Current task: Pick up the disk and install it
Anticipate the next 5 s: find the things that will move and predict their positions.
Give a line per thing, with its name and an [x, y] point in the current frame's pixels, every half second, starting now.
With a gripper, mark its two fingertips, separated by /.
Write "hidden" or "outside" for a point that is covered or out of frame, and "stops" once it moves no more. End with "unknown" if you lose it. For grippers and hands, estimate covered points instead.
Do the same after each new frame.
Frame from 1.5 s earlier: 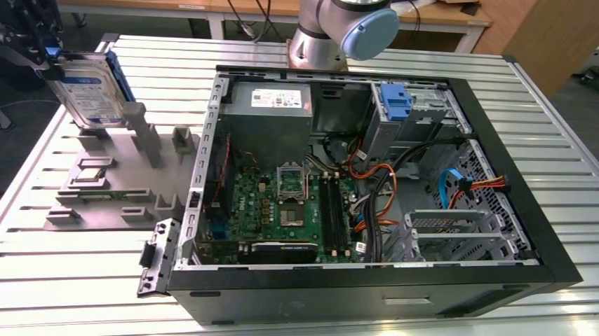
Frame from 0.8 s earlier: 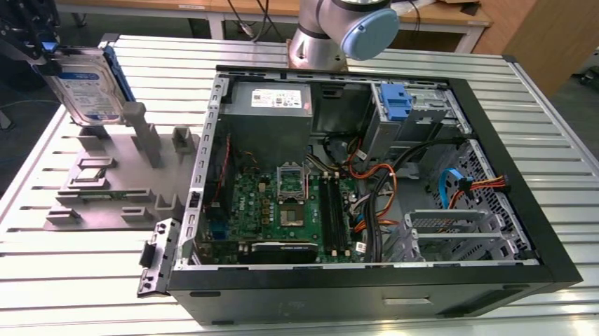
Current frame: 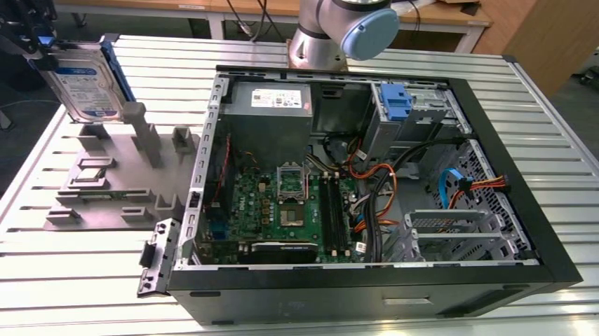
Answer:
black robot gripper: [48, 66]/[52, 56] [47, 66]/[52, 55] [47, 65]/[52, 55] [46, 64]/[51, 54] [46, 64]/[51, 53] [45, 63]/[50, 53] [45, 62]/[49, 52] [44, 61]/[49, 50] [42, 59]/[47, 49] stops

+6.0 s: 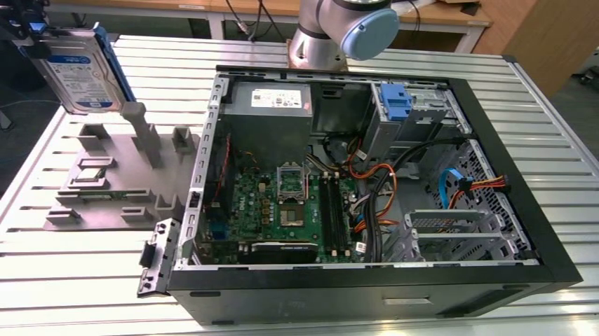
hard disk in blue caddy: [80, 70] [79, 69] [79, 68] [78, 67] [78, 66] [77, 65] [76, 64] [76, 63] stops
black robot gripper: [39, 54]/[44, 44] [39, 53]/[43, 43] [38, 52]/[43, 42] [37, 51]/[42, 41] [36, 50]/[41, 40] [36, 49]/[41, 39] [35, 48]/[40, 38] [35, 47]/[39, 36] [33, 45]/[38, 35] stops

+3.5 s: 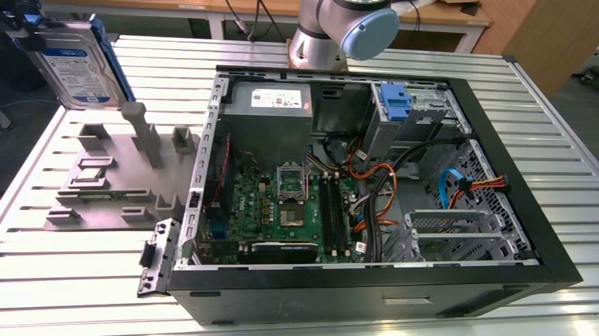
hard disk in blue caddy: [76, 63] [75, 61] [74, 60] [74, 58] [73, 57] [72, 56] [72, 55] [71, 53] stops
black robot gripper: [35, 47]/[39, 36] [33, 45]/[38, 35] [32, 44]/[37, 34] [31, 42]/[36, 32] [30, 41]/[35, 31] [29, 39]/[34, 29] [28, 38]/[32, 28] [27, 37]/[32, 27] stops

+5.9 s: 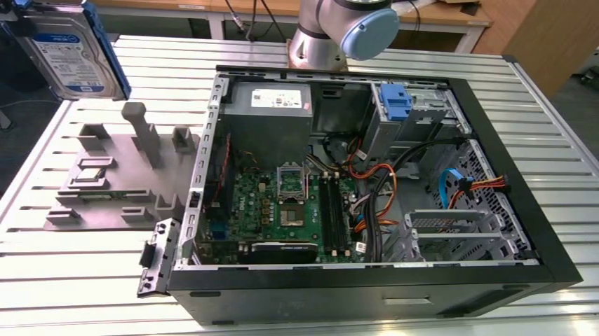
hard disk in blue caddy: [68, 49] [68, 48] [67, 47] [67, 46] [66, 44] [65, 43] [64, 42] [64, 40] stops
black robot gripper: [24, 32]/[29, 21] [23, 31]/[28, 21] [23, 30]/[27, 20] [22, 29]/[26, 18] [21, 27]/[25, 17] [20, 26]/[25, 16] [19, 24]/[24, 14] [18, 23]/[23, 12] stops

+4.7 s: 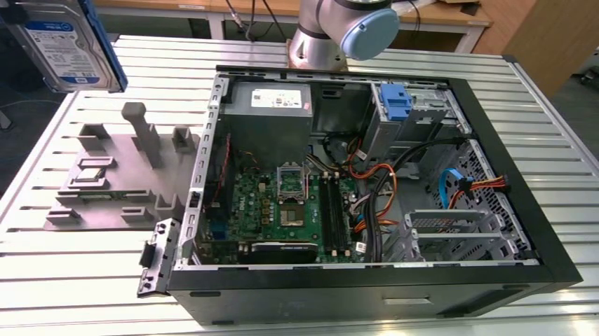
hard disk in blue caddy: [62, 37] [61, 36] [61, 35] [60, 34] [59, 32] [58, 30] [57, 27] [55, 24] [54, 21] [52, 18] [50, 15]
black robot gripper: [16, 20]/[21, 9] [15, 18]/[20, 8] [14, 17]/[19, 7] [13, 15]/[17, 5] [11, 13]/[16, 3] [10, 10]/[15, 2] [8, 7]/[13, 0] outside outside outside outside

